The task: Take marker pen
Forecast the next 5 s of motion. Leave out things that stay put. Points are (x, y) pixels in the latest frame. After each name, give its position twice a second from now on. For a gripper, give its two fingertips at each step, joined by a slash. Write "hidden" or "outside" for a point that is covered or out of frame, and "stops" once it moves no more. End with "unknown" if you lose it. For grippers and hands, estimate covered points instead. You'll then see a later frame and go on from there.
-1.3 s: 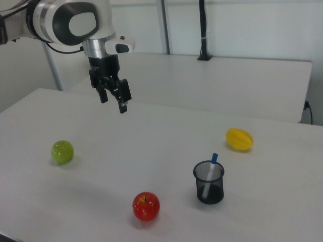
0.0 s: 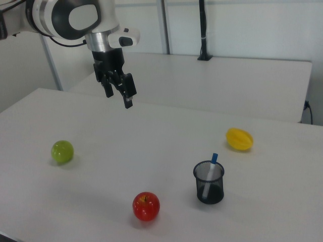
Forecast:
blue and white marker pen: (210, 176) (210, 176) (210, 176) (210, 176) (210, 176) (210, 176) (210, 176) (210, 176) (210, 175) (211, 158) (201, 138)
gripper: (129, 107)/(112, 97) (129, 107)/(112, 97) (139, 106)/(121, 96) (187, 119)/(169, 108) (212, 138)/(193, 127) (224, 154)/(206, 144) (220, 158)/(210, 154) (222, 160)/(212, 156) (220, 161)/(216, 159) (222, 145)/(217, 143) (218, 117)/(213, 115)

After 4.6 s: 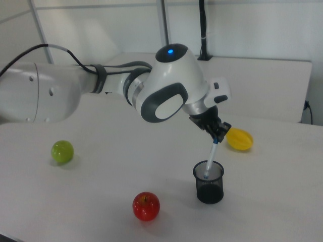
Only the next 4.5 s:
blue and white marker pen: (211, 156) (200, 136) (168, 137) (134, 142) (99, 148) (104, 156) (109, 165) (116, 171) (126, 174) (121, 172)
gripper: (222, 140)/(217, 138) (214, 116)/(210, 114) (170, 107)/(166, 105) (126, 116)/(122, 115) (113, 136)/(109, 134) (109, 150)/(106, 149) (112, 149)/(100, 144) (122, 139)/(105, 134) (125, 119)/(109, 112) (132, 113)/(116, 104)

